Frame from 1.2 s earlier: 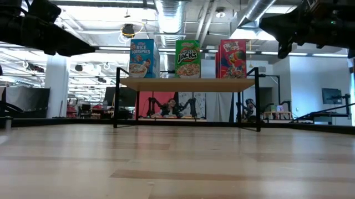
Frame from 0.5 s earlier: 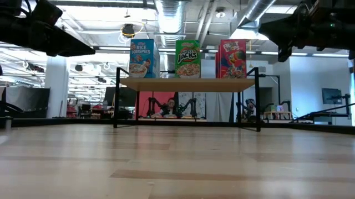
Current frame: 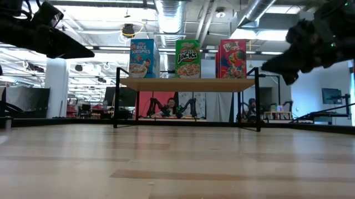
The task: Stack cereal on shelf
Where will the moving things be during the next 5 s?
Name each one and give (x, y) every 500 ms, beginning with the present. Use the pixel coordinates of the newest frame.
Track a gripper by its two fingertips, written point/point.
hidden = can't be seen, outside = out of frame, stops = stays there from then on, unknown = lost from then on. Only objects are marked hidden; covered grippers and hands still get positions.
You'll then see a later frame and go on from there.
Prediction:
robot's left gripper: (94, 54)/(92, 53) (87, 75)/(83, 77) (87, 75)/(83, 77) (86, 74)/(81, 76) (86, 72)/(78, 74) (86, 72)/(78, 74) (84, 72)/(72, 75) (84, 72)/(73, 75) (84, 72)/(75, 75) (87, 70)/(79, 78) (91, 12)/(82, 7)
robot's right gripper: (259, 66)/(258, 69) (274, 97)/(273, 99) (279, 85)/(278, 88) (279, 63)/(277, 67) stops

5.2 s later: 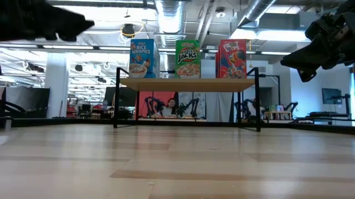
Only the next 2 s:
robot's left gripper: (93, 22)/(84, 17) (95, 52)/(86, 52) stops

